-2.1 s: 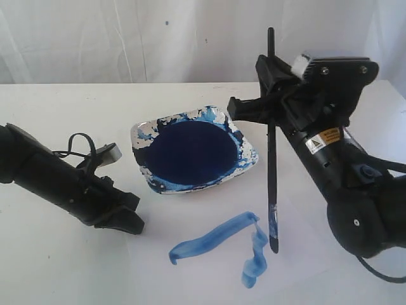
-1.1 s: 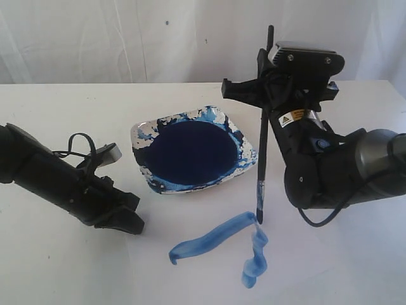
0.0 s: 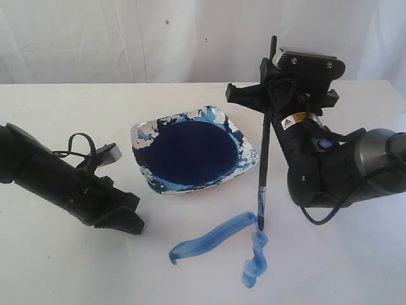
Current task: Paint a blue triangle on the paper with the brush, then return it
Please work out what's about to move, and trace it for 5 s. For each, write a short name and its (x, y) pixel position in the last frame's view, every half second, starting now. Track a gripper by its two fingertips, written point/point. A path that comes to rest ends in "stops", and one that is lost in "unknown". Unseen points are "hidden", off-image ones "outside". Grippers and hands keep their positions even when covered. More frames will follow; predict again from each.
black paintbrush: (266, 133) (257, 144) (243, 159) (228, 174) (213, 187) (205, 188) (198, 178) (182, 167) (167, 157) (165, 163) (176, 175)
robot's left gripper: (142, 229)/(144, 229) (142, 229)/(144, 229) (142, 229)/(144, 229) (142, 229)/(144, 229) (142, 229)/(144, 229) (142, 229)/(144, 229) (142, 229)/(144, 229) (142, 229)/(144, 229) (142, 229)/(143, 229) (135, 215)/(137, 214) (104, 176)/(106, 176)
robot's right gripper: (263, 63)/(269, 64) (247, 73)/(253, 73) (216, 89)/(222, 89) (206, 100)/(212, 100) (182, 113)/(188, 112) (174, 116)/(180, 115) (173, 91)/(180, 90) (171, 86)/(177, 86) (158, 79)/(164, 80) (150, 88)/(156, 88) (154, 100)/(160, 99)

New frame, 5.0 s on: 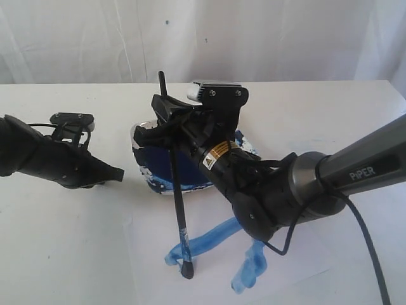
black paintbrush: (176, 175) (175, 173) (170, 166) (162, 170) (160, 164) (166, 163) (185, 171) (204, 180) (221, 185) (233, 187) (246, 188)
robot's left gripper: (104, 176)/(106, 176) (96, 169)/(98, 169) (122, 174)/(124, 174) (125, 219)/(126, 220) (131, 239)/(131, 241) stops
robot's right gripper: (154, 100)/(160, 99) (154, 96)/(160, 95) (152, 90)/(157, 90) (140, 95)/(145, 94) (133, 77)/(139, 76) (135, 93)/(141, 93) (156, 105)/(161, 104) (208, 110)/(214, 110) (232, 118)/(239, 118) (252, 129)/(260, 128) (265, 127)/(274, 126)

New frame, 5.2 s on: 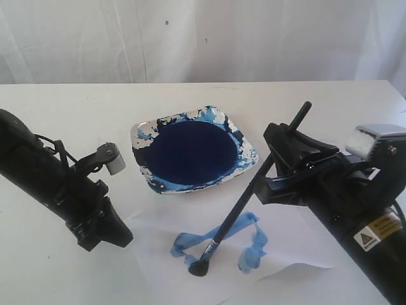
black paintbrush: (251, 189) (253, 183) (256, 177) (247, 168) (230, 166) (227, 180) (228, 184) (233, 192) (243, 208) (254, 231) (277, 251)
robot's left gripper: (132, 239)/(133, 241) (141, 237)/(141, 238) (149, 251)/(150, 252) (148, 261)/(149, 262) (145, 264)/(146, 264) stops
robot's right gripper: (270, 129)/(278, 128) (278, 122)/(284, 122) (281, 115)/(286, 116) (271, 99)/(277, 100) (247, 112)/(252, 113) (239, 123)/(244, 123) (238, 127)/(244, 127) (244, 141)/(250, 140) (257, 167)/(263, 165) (273, 194)/(279, 192) (289, 223)/(295, 220)

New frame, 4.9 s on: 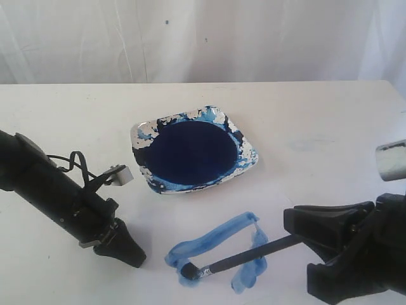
black paintbrush: (270, 248) (308, 263) (350, 267) (353, 241) (345, 214) (330, 213) (342, 195) (334, 191) (320, 193) (317, 200) (321, 216)
robot's right gripper: (286, 219)/(292, 216) (324, 237)/(330, 234) (391, 235)/(398, 234) (398, 225)/(405, 223) outside (386, 167)/(392, 165) (382, 158)/(389, 157) (328, 157)/(335, 155) (325, 158)/(333, 156) (324, 175)/(331, 173) (331, 187)/(338, 186)

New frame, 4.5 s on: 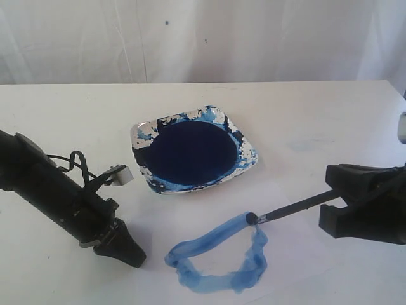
black paintbrush: (317, 200) (321, 216) (323, 226) (330, 240) (343, 260) (345, 252) (344, 187) (319, 112) (314, 94) (279, 110) (259, 135)
robot's left gripper: (143, 264)/(144, 265) (143, 264)/(144, 265) (143, 264)/(144, 265) (143, 264)/(144, 265) (143, 264)/(144, 265) (143, 264)/(144, 265) (142, 262)/(144, 262) (128, 215)/(129, 215) (118, 160)/(120, 160) (106, 149)/(108, 149) (112, 154)/(114, 154)
robot's right gripper: (324, 175)/(331, 173) (331, 187)/(338, 186) (326, 206)/(333, 204) (342, 216)/(348, 213) (362, 238)/(368, 234) (373, 233)/(379, 229) (387, 172)/(394, 167) (363, 99)/(370, 95) (364, 61)/(369, 65) (302, 98)/(304, 102) (285, 126)/(287, 131)

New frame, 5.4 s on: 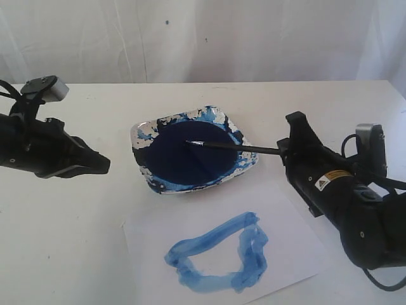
black paintbrush: (257, 150) (254, 151) (253, 154) (250, 157) (247, 161) (245, 163) (243, 166) (242, 167) stops
robot's left gripper: (106, 164)/(108, 165) (103, 169)/(105, 170) (103, 171)/(105, 171) (104, 172)/(106, 173) (105, 173)/(107, 174) (105, 174)/(107, 174) (105, 173)/(107, 174) (106, 175)/(108, 175) (94, 146)/(96, 146) outside (8, 166)/(11, 168)
robot's right gripper: (282, 142)/(284, 147) (278, 145)/(279, 150) (278, 146)/(279, 152) (278, 150)/(280, 162) (278, 154)/(280, 166) (277, 163)/(280, 178) (275, 146)/(283, 176) (308, 152)/(330, 178) outside outside outside

